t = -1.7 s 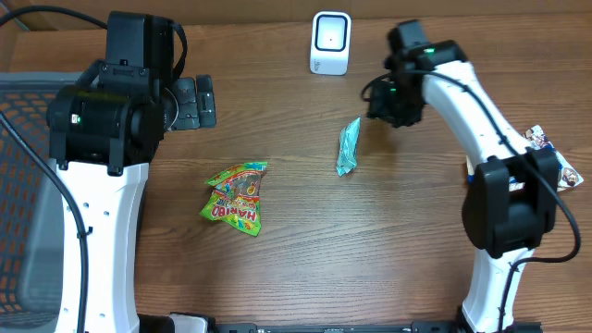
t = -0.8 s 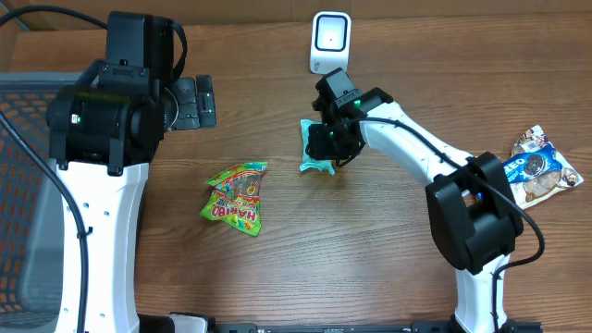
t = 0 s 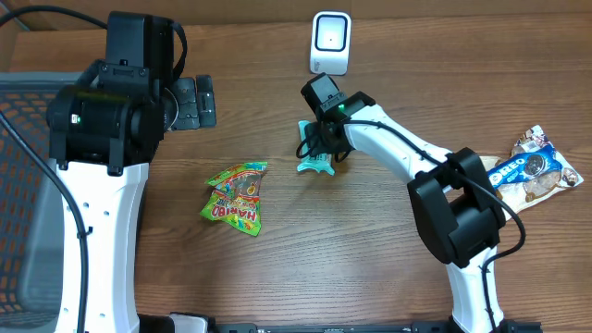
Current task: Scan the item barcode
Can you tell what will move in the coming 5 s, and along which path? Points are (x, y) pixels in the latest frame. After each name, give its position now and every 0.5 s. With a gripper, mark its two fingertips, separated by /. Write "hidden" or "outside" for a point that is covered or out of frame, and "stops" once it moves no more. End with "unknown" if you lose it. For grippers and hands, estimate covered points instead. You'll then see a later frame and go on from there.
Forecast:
teal snack packet: (314, 148) (318, 143) (331, 72) (335, 39) (333, 48) (336, 51) (354, 62) (401, 63) (489, 109) (482, 147) (483, 147)
robot's right gripper: (315, 148)/(338, 143) (320, 146)/(324, 145) (343, 50)/(346, 50) (342, 35)/(344, 35) (340, 47)/(341, 47) (342, 50)/(342, 50) (356, 69)/(356, 69) (442, 65)/(442, 65) (504, 114)/(504, 114) (473, 124)/(501, 144) (327, 116)/(361, 124)

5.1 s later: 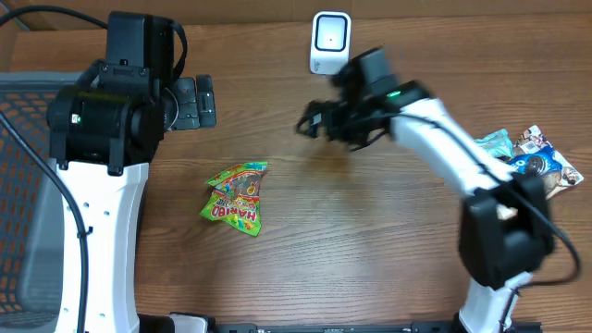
green Haribo candy bag: (237, 197) (251, 193) (305, 180) (358, 166) (331, 186) (287, 210) (281, 213) (280, 213) (349, 186) (348, 177) (344, 178)
robot's right gripper: (291, 136)/(325, 138) (237, 178)/(267, 171) (265, 186)/(265, 186) (364, 147)/(364, 147) (318, 185)/(329, 180) (282, 196)/(315, 181) (280, 215)/(306, 209) (290, 214)/(290, 214) (382, 166)/(382, 166) (375, 170)/(378, 168) (306, 208)/(332, 181)

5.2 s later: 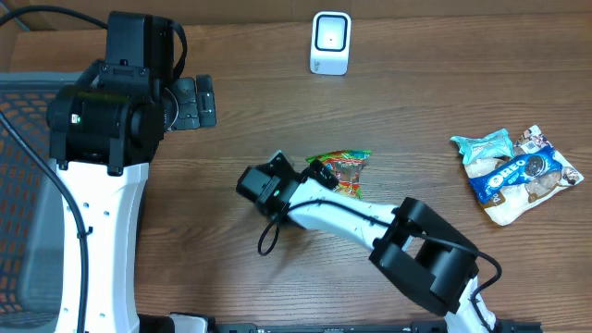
green Haribo candy bag: (341, 179) (354, 179) (326, 178) (297, 177) (296, 173) (293, 172) (267, 184) (279, 191) (300, 188) (300, 188) (308, 191)
robot's right gripper: (302, 200)/(329, 173) (337, 185)/(338, 184) (287, 156)/(287, 156) (285, 170)/(285, 170) (320, 157)/(320, 157) (297, 161)/(297, 161) (244, 183)/(244, 183) (283, 183)/(290, 186) (348, 155)/(371, 156) (296, 159)/(297, 159) (305, 184)/(307, 184)

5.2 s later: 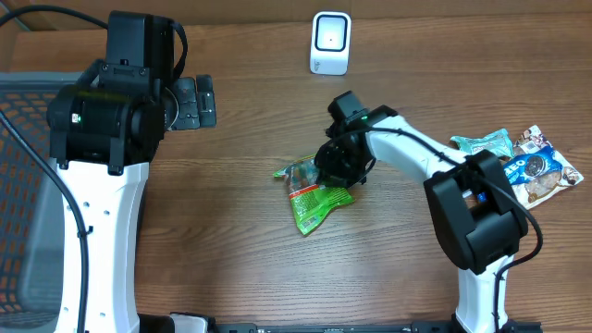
green Haribo candy bag: (314, 192) (316, 191) (327, 202) (349, 194) (348, 199) (344, 204) (348, 193) (360, 169) (375, 145) (383, 120) (388, 116)
robot's right gripper: (317, 185)/(323, 186) (303, 156)/(307, 156) (312, 187)/(321, 189) (356, 156)/(373, 159) (354, 165)/(372, 164) (336, 180)/(336, 180) (348, 166)/(348, 166) (359, 144)/(359, 144) (388, 116)/(388, 116) (390, 101)/(390, 101) (391, 93)/(391, 93)

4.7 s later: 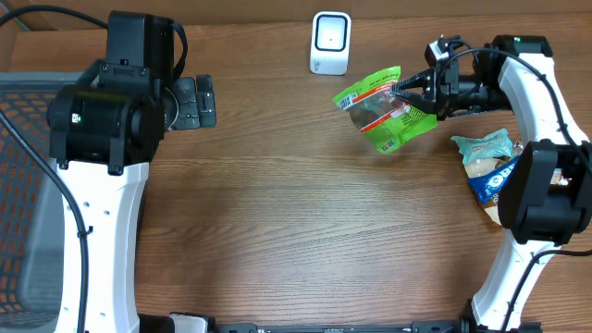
green Haribo candy bag: (384, 110) (390, 119) (380, 147) (370, 176) (368, 181) (345, 192) (346, 155) (354, 105) (355, 52) (356, 9) hidden
robot's right gripper: (392, 91)/(392, 91) (387, 109)/(387, 109) (366, 145)/(366, 145) (366, 145)/(404, 133) (373, 162)/(403, 166) (356, 188)/(362, 190) (345, 173)/(345, 173) (361, 99)/(361, 99) (376, 29)/(376, 29) (364, 18)/(364, 18) (355, 17)/(355, 17)

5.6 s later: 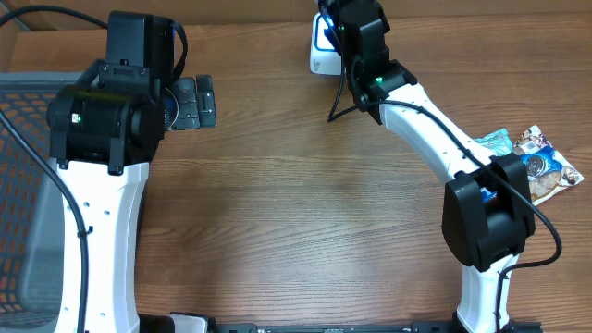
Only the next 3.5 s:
green Haribo candy bag: hidden hidden hidden (287, 81) (376, 110) (465, 138) (520, 154) (521, 150)
robot's right gripper: (352, 1)/(352, 1) (349, 8)/(349, 8) (348, 10)/(348, 10) (308, 76)/(308, 76) (392, 101)/(392, 101) (538, 134)/(540, 137) (531, 93)/(554, 122) (498, 142)/(544, 150)

